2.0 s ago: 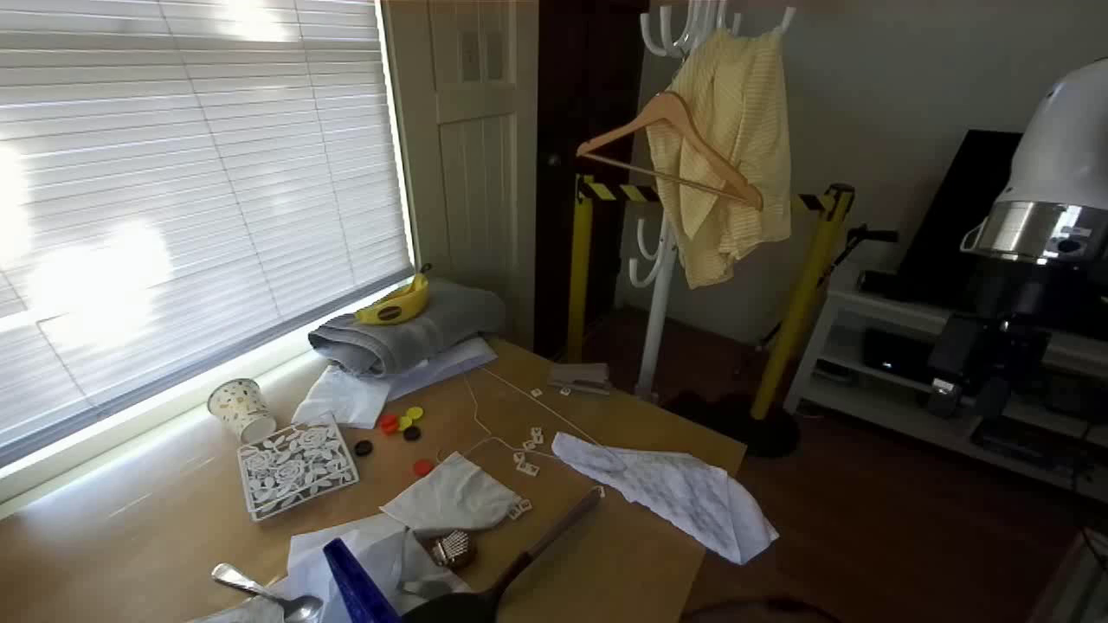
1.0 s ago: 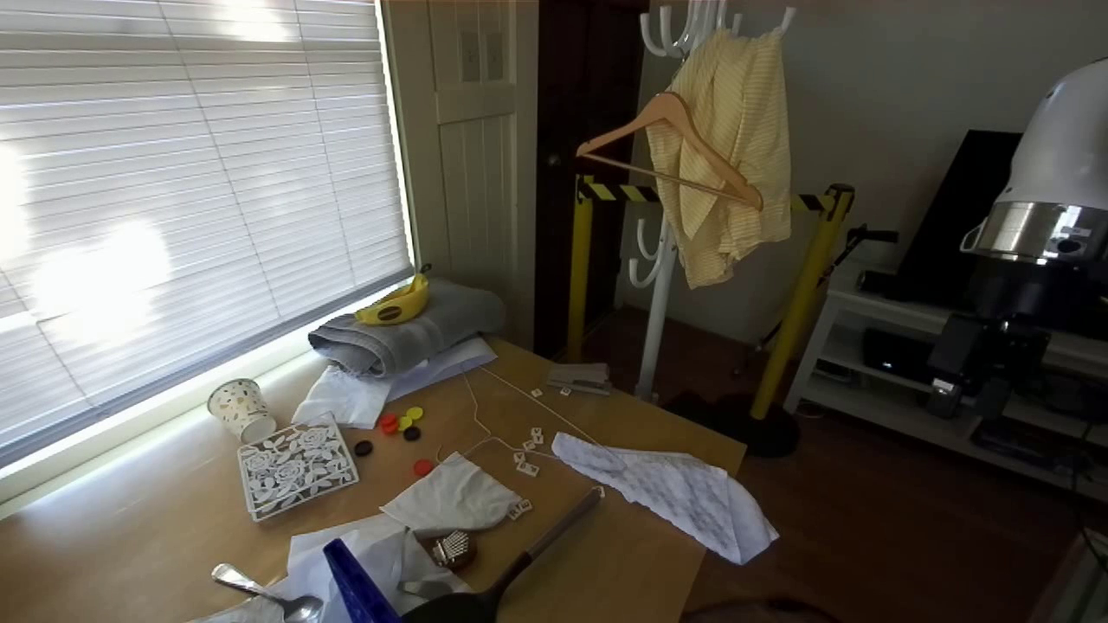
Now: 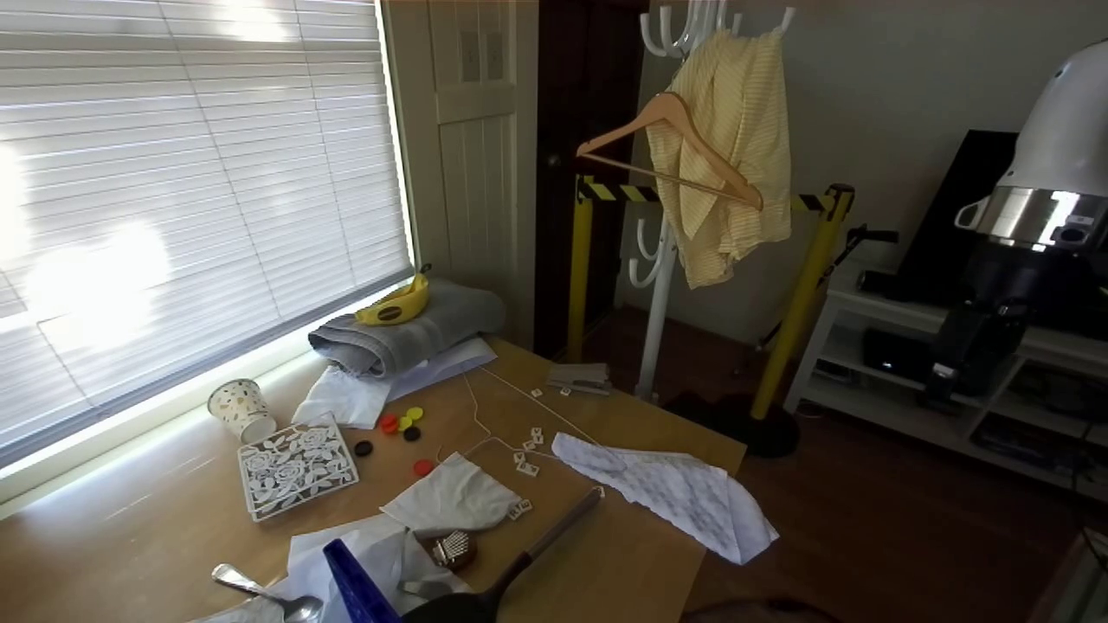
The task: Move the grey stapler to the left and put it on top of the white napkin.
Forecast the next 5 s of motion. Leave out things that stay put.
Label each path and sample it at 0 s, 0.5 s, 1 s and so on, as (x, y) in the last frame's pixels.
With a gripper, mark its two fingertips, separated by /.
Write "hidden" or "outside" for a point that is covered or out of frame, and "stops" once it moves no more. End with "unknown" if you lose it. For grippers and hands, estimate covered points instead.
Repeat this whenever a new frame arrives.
gripper: (969, 382)/(934, 392) (916, 290)/(893, 316) (847, 245)/(827, 273) (845, 243)/(825, 271) (833, 232)/(814, 261) (782, 211)/(776, 241) (719, 199)/(719, 229) (698, 185)/(699, 213) (677, 211)/(668, 234) (637, 266)/(622, 286) (633, 320)/(622, 338)

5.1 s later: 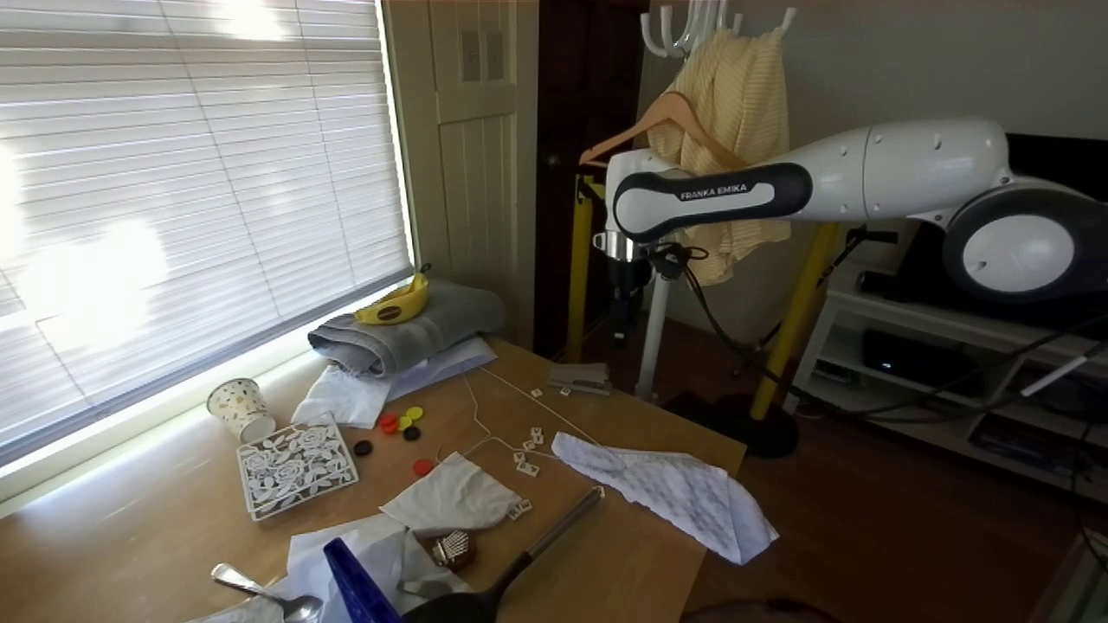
grey stapler: (578, 377) (578, 377) (578, 377) (578, 377) (578, 377) (578, 377) (578, 377) (578, 377) (577, 377) (551, 365) (536, 363)
gripper: (634, 329)/(623, 347) (635, 339)/(623, 357) (629, 337)/(612, 361) (634, 350)/(615, 376) (633, 342)/(625, 371) (615, 343)/(612, 372) (610, 350)/(605, 379) (607, 361)/(602, 380) (602, 368)/(599, 379) (579, 356)/(577, 368) (554, 356)/(552, 369)

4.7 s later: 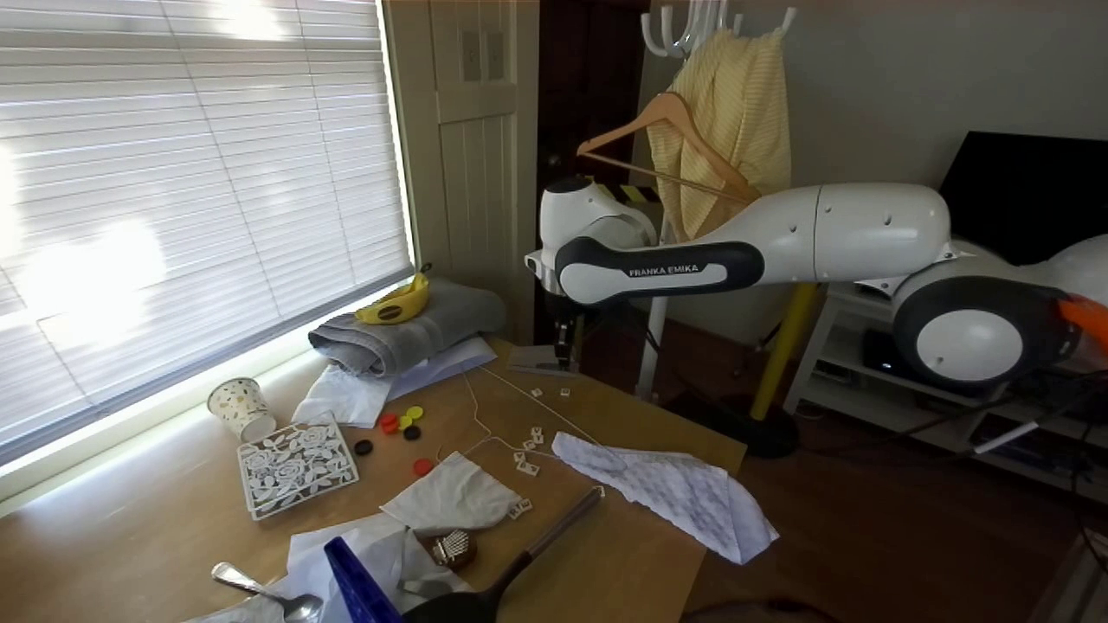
grey stapler: (540, 360) (533, 364) (526, 372) (508, 390) (490, 419) (480, 425) (480, 429) (471, 434) (466, 442) (461, 449) (450, 486)
gripper: (568, 350)/(566, 363) (556, 356)/(553, 369) (556, 359)/(554, 372) (536, 367)/(538, 383) (514, 389)/(524, 403) (498, 394)/(513, 407) (504, 394)/(517, 408) (488, 399)/(503, 412) (474, 408)/(493, 417) (474, 413)/(492, 424) (473, 454)/(485, 469)

